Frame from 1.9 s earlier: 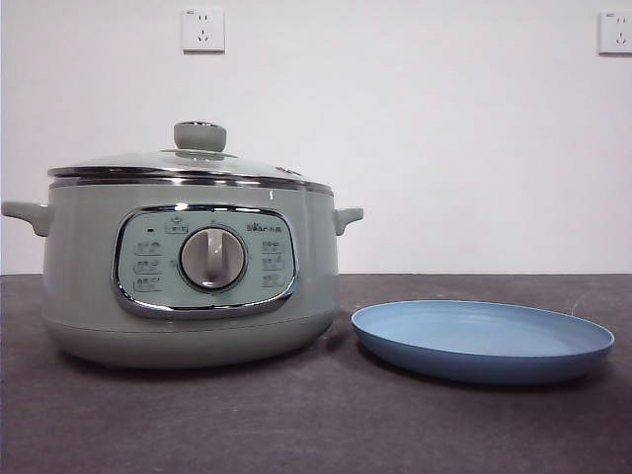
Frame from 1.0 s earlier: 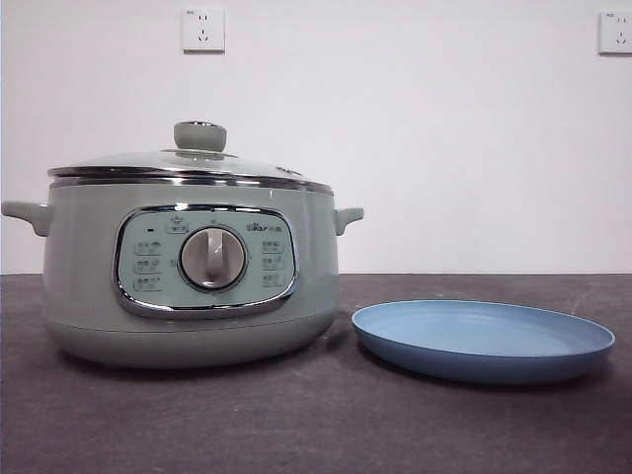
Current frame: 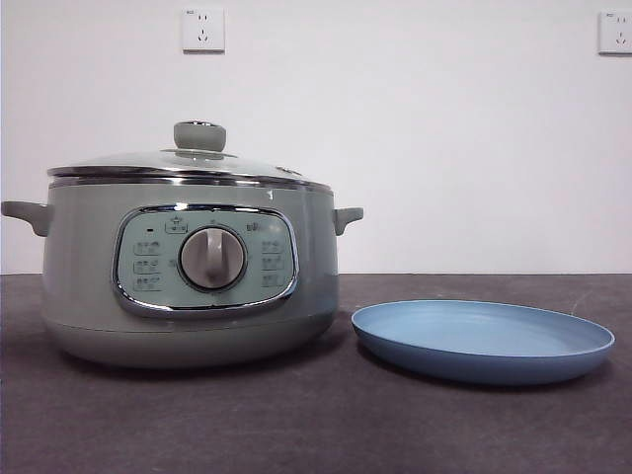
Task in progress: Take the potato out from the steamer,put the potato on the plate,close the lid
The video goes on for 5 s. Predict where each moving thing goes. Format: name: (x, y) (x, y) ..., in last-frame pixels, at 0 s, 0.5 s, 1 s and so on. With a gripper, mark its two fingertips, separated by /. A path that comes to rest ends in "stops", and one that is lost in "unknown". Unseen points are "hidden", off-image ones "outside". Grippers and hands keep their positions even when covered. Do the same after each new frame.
glass steamer lid: (192, 162) (192, 162) (192, 162) (192, 162) (192, 162) (191, 162) (191, 161) (194, 107) hidden hidden hidden
left gripper: outside outside outside (144, 64)/(209, 34) (164, 125)/(231, 108) (173, 142)/(229, 135) (176, 144)/(225, 142) (177, 83)/(225, 83) outside outside outside

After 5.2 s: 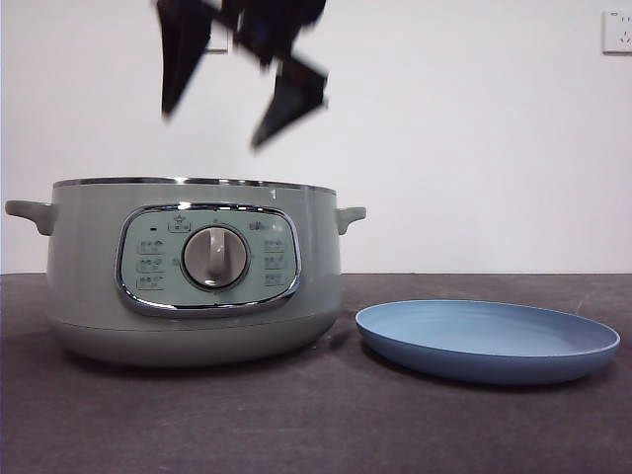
glass steamer lid: hidden hidden hidden hidden hidden hidden hidden hidden hidden (181, 41) (186, 99)
brown potato: hidden hidden hidden (331, 26) hidden (512, 187) (473, 303) (476, 316) (484, 317) stops
right gripper: (166, 117)/(254, 148) (170, 212)/(252, 233) (175, 237)/(233, 239) (297, 17)/(359, 14) outside (470, 183)/(541, 176) (433, 296)/(499, 292) (426, 310)/(509, 310) (425, 208)/(516, 229) (464, 66)/(549, 102) (503, 5)/(587, 36)

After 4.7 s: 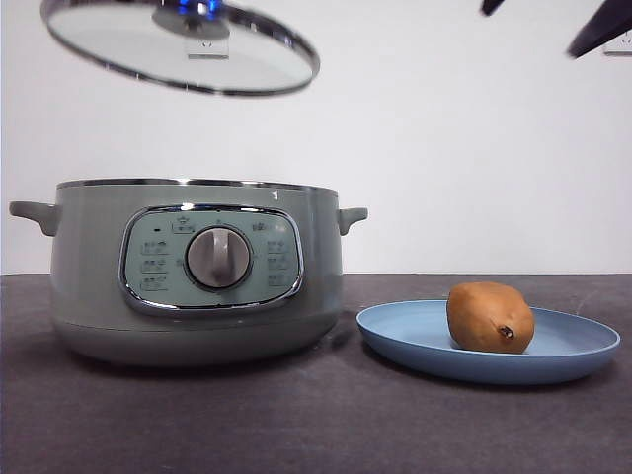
glass steamer lid: (181, 41) (190, 134) (192, 156) (193, 164) stops
left gripper: outside (175, 104)/(221, 102) (179, 135)/(225, 133) (179, 129)/(241, 115) outside outside outside outside outside outside outside
right gripper: (485, 14)/(571, 54) (514, 0)/(597, 26) (521, 0)/(603, 31) (523, 0)/(605, 33) (474, 0)/(555, 14) outside outside outside outside outside outside

